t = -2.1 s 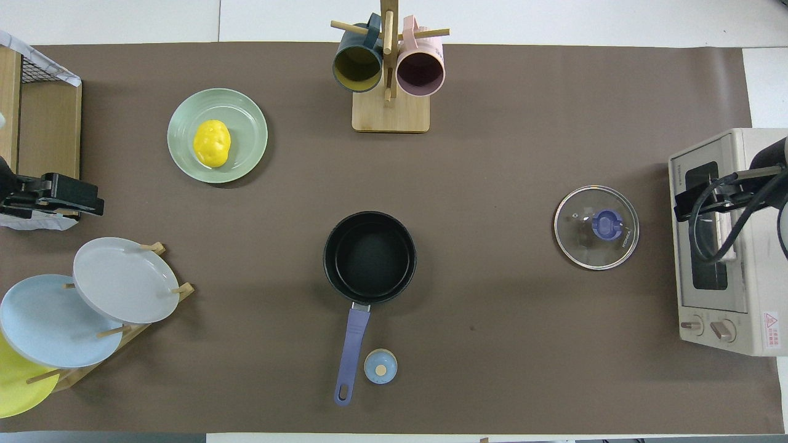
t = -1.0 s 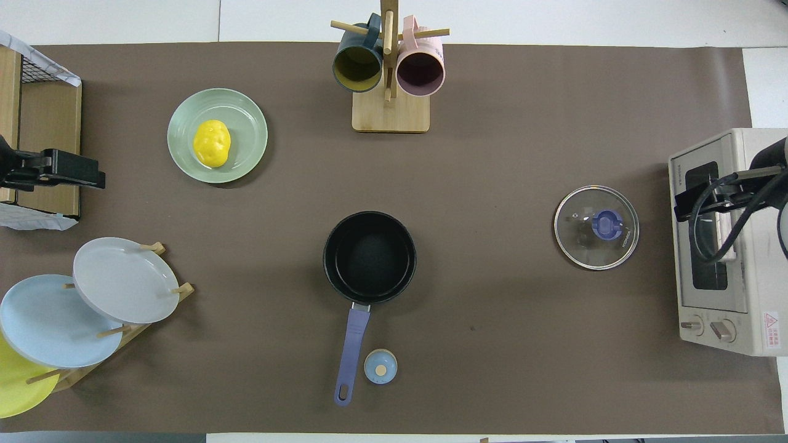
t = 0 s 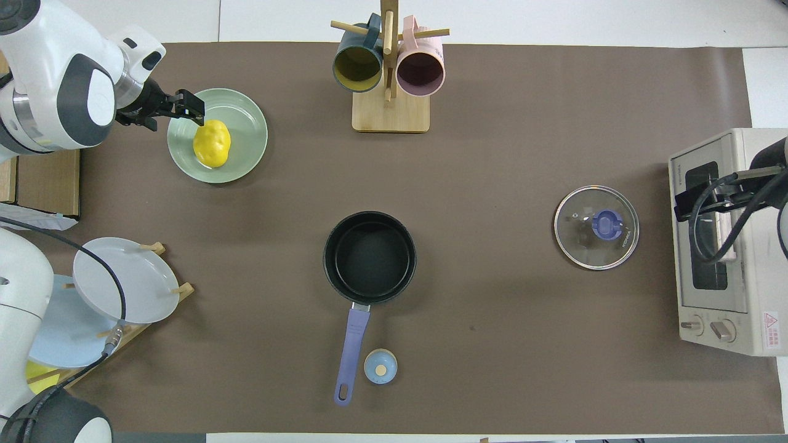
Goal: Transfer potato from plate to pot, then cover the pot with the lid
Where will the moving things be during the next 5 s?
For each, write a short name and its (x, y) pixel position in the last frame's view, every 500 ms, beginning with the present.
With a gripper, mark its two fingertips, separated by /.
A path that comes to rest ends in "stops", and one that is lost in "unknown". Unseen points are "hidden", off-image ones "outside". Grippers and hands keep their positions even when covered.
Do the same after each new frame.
yellow potato: (212, 143) (212, 143) (212, 143) (212, 143) (202, 134) (228, 150) (312, 205) (354, 247) (364, 255) (368, 258) (370, 261)
robot's left gripper: (198, 119)/(154, 125) (213, 116)/(170, 121) (227, 129)/(185, 132) (226, 136)/(189, 138) (221, 132)/(192, 133) (221, 123)/(185, 131) (328, 191)/(293, 196) (367, 234)/(335, 237) (377, 244)/(346, 245) (382, 248)/(352, 248) (383, 253)/(354, 252)
robot's right gripper: (740, 207)/(676, 215) (740, 207)/(676, 215) (740, 207)/(676, 215) (740, 207)/(676, 215) (740, 207)/(676, 215) (736, 206)/(672, 214) (650, 186)/(598, 198) (609, 201)/(568, 215) (613, 211)/(573, 225) (616, 219)/(580, 231) (609, 224)/(583, 233)

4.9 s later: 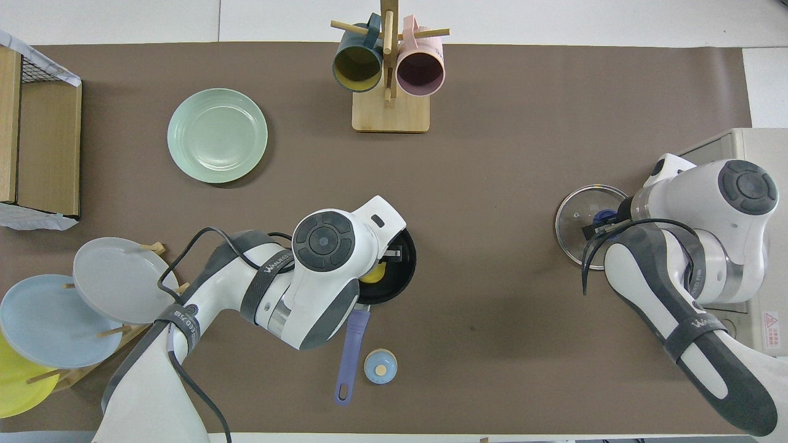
glass lid with blue knob: (597, 226) (566, 219) (535, 211) (495, 217) (441, 228) hidden hidden hidden hidden (369, 256) (369, 258)
robot's left gripper: (384, 253)/(355, 252) (382, 255)/(352, 253) (387, 254)/(345, 250) (346, 224)/(295, 225) (179, 178)/(118, 186) (81, 197)/(18, 197) (81, 207)/(15, 206) (95, 206)/(26, 204) (108, 205)/(41, 202) (102, 193)/(34, 192) (94, 189)/(25, 189)
robot's right gripper: (610, 224)/(583, 233) (608, 222)/(589, 229) (554, 206)/(533, 214) (523, 213)/(502, 221) (405, 237)/(380, 241) (362, 243)/(339, 246) (372, 244)/(349, 247) (376, 258)/(354, 260) stops

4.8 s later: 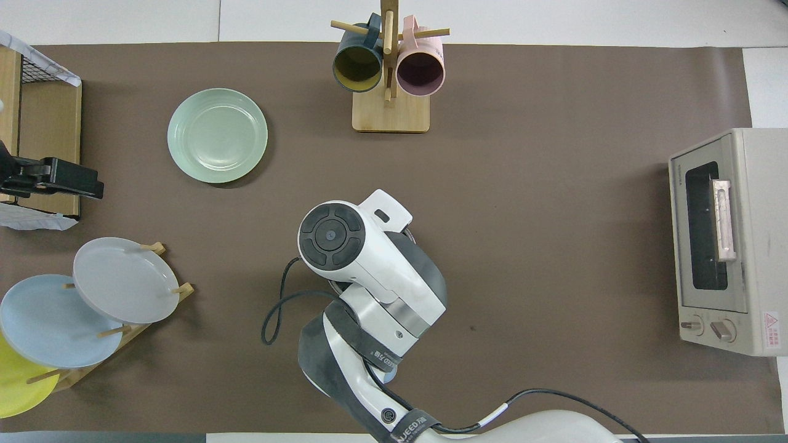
robot's left gripper: (95, 189)/(26, 189) (90, 191)/(20, 191) (88, 218)/(17, 218) (86, 221)/(16, 222) (84, 214)/(13, 214) stops
robot's right gripper: (378, 259)/(356, 260) (384, 259)/(350, 261) (390, 258)/(342, 261) (405, 237)/(354, 237) (489, 185)/(430, 187) (613, 173)/(549, 178) (693, 207)/(628, 213) (706, 204)/(642, 211) (714, 212)/(650, 217) (726, 210)/(662, 214) (722, 209)/(658, 213)

